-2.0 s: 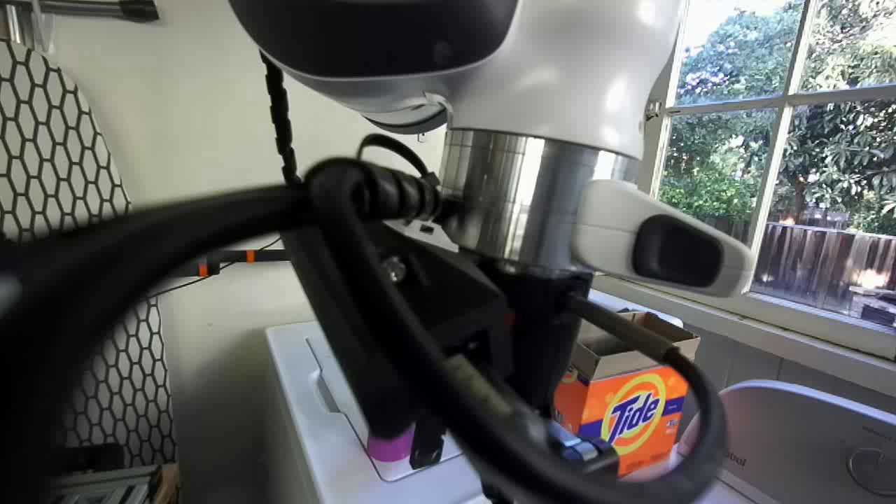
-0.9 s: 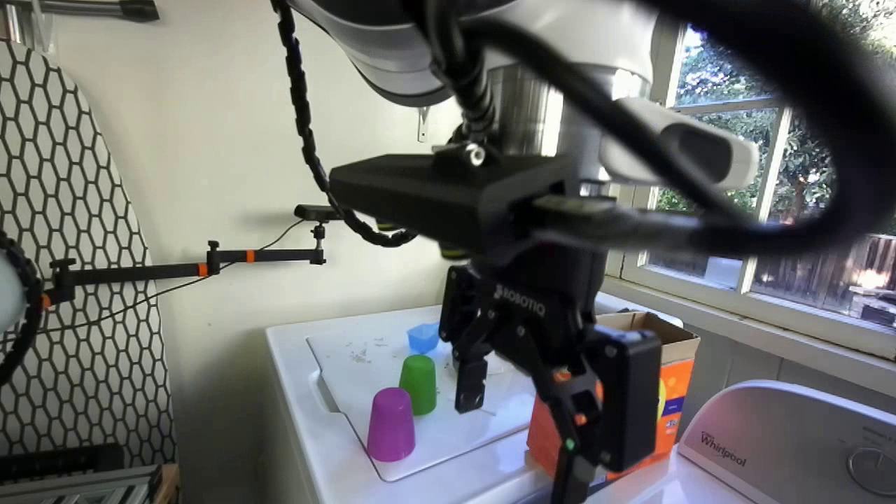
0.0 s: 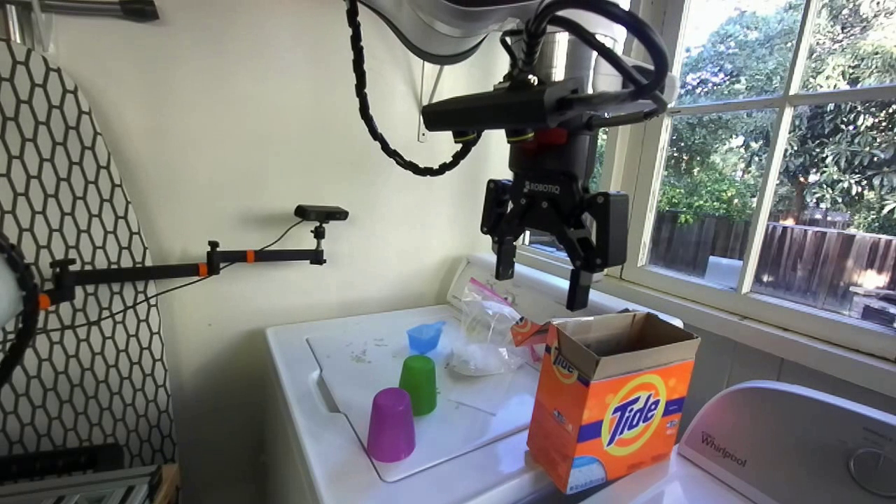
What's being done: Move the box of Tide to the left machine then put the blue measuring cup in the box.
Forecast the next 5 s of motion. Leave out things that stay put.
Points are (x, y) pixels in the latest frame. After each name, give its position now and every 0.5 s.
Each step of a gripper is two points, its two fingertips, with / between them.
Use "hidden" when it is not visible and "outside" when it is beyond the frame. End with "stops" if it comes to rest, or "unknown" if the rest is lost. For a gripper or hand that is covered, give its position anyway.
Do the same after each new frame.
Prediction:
gripper: (573, 309)/(506, 281) (575, 309)/(508, 281) (574, 314)/(512, 284) (567, 298)/(527, 269) (587, 289)/(552, 263) (601, 311)/(565, 286) (616, 321)/(582, 296) (623, 346)/(590, 320) (598, 352)/(581, 326) (592, 350)/(583, 325) (588, 351)/(581, 326)

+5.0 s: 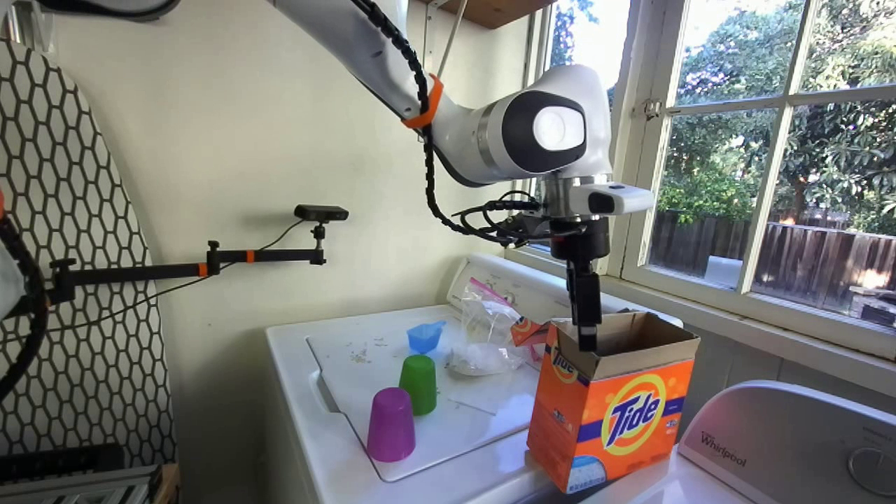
orange Tide detergent box: (612, 402) (612, 400) (613, 399) (615, 399) (622, 401) (629, 404) (633, 406) (633, 406) (630, 404) (626, 401) (622, 398)
gripper: (588, 351)/(581, 326) (579, 349)/(576, 338) (573, 345)/(572, 344) (574, 348)/(566, 337) (570, 345)/(557, 324) (571, 357)/(566, 335) (585, 362)/(587, 336) (596, 376)/(601, 347) (593, 386)/(594, 366) (592, 369)/(592, 367) (582, 360)/(581, 359)

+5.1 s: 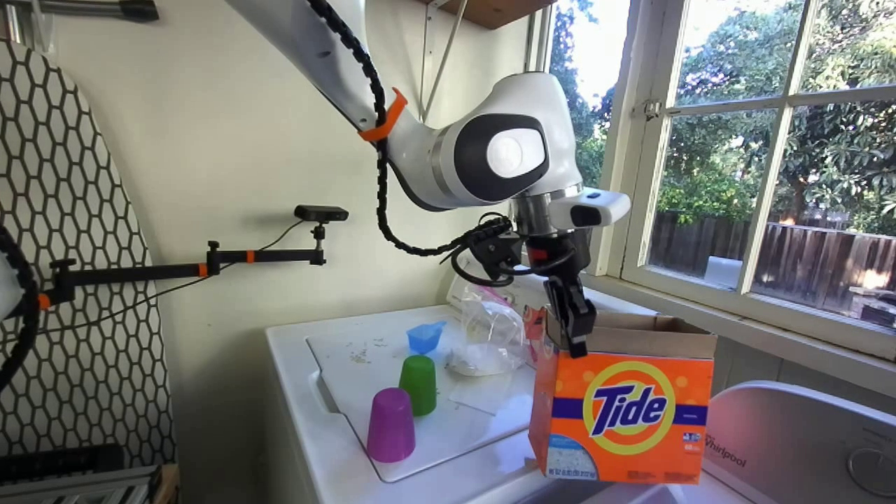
orange Tide detergent box: (622, 398) (599, 350) (557, 328) (549, 334) (537, 350) (531, 368) (538, 374) stops
gripper: (579, 356)/(579, 355) (564, 322)/(563, 321) (531, 308)/(530, 307) (530, 319)/(529, 318) (523, 327)/(522, 326) (525, 334)/(512, 328) (555, 330)/(519, 313) (588, 293)/(547, 277) (581, 241)/(540, 235) (553, 197)/(515, 198) (555, 195)/(517, 197)

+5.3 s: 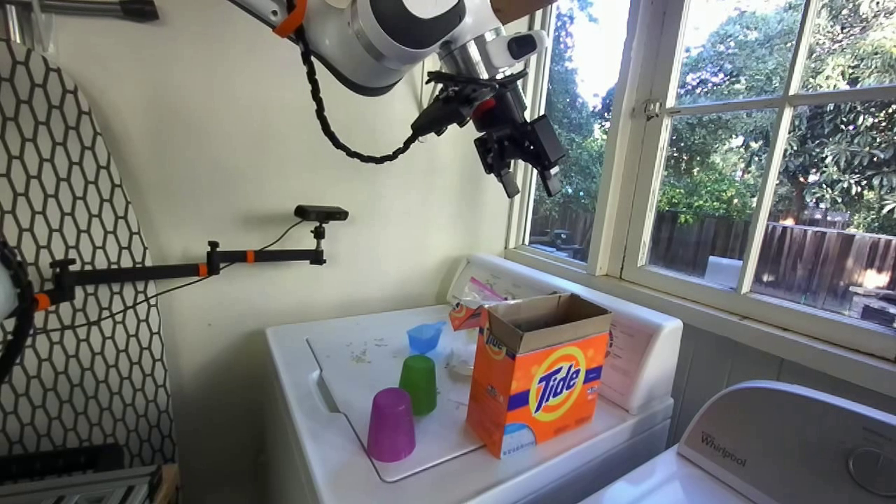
gripper: (554, 195)/(517, 197) (545, 196)/(508, 198) (487, 221)/(453, 217) (462, 258)/(428, 250) (459, 264)/(425, 256) (439, 278)/(407, 268) (428, 296)/(398, 284) (430, 310)/(401, 297) (434, 319)/(404, 306) (433, 327)/(403, 316) (433, 335)/(404, 325)

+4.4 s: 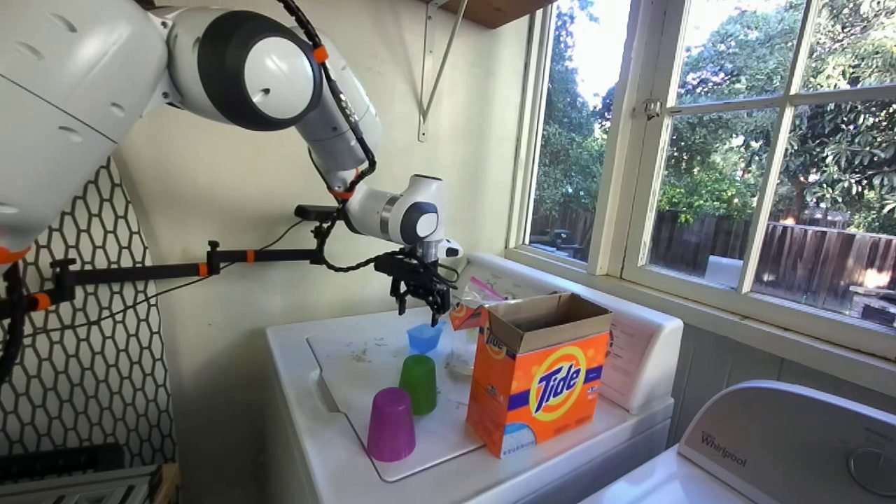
blue measuring cup: (424, 337) (423, 337) (423, 337) (426, 326) (435, 304) (440, 303) (431, 332) (430, 338) stops
gripper: (433, 325)/(403, 314) (433, 334)/(404, 324) (429, 338)/(409, 331) (429, 329)/(415, 324) (438, 299)/(429, 296) (445, 299)/(436, 296) (431, 338)/(422, 334) (440, 345)/(415, 333) (448, 347)/(420, 333) (444, 350)/(428, 341) (438, 339)/(436, 338)

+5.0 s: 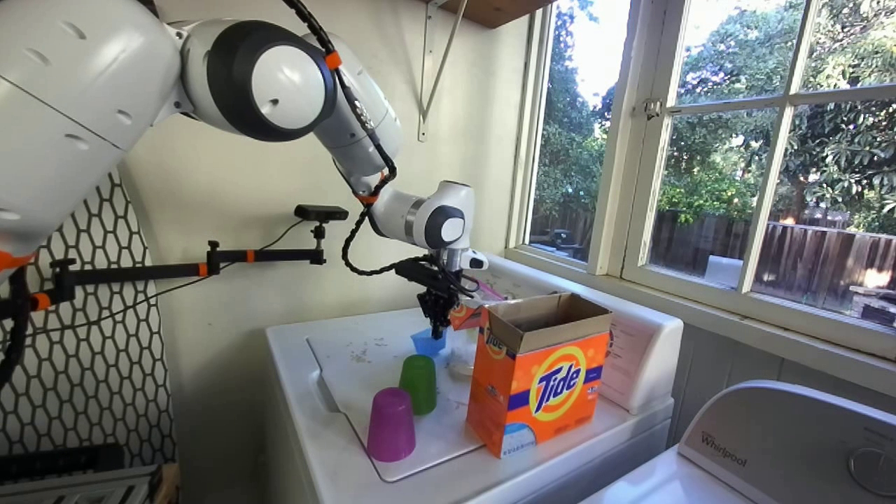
blue measuring cup: (430, 342) (436, 310) (448, 280) (465, 261) (486, 256) (504, 265) (521, 274) (532, 282) (535, 287) hidden hidden
gripper: (438, 339)/(436, 338) (444, 307)/(443, 307) (455, 276)/(454, 275) (469, 257)/(468, 256) (489, 251)/(488, 251) (507, 260)/(506, 260) (523, 266)/(522, 266) (532, 277)/(531, 276) (538, 283)/(532, 280) (541, 278)/(522, 270) (510, 258)/(490, 250)

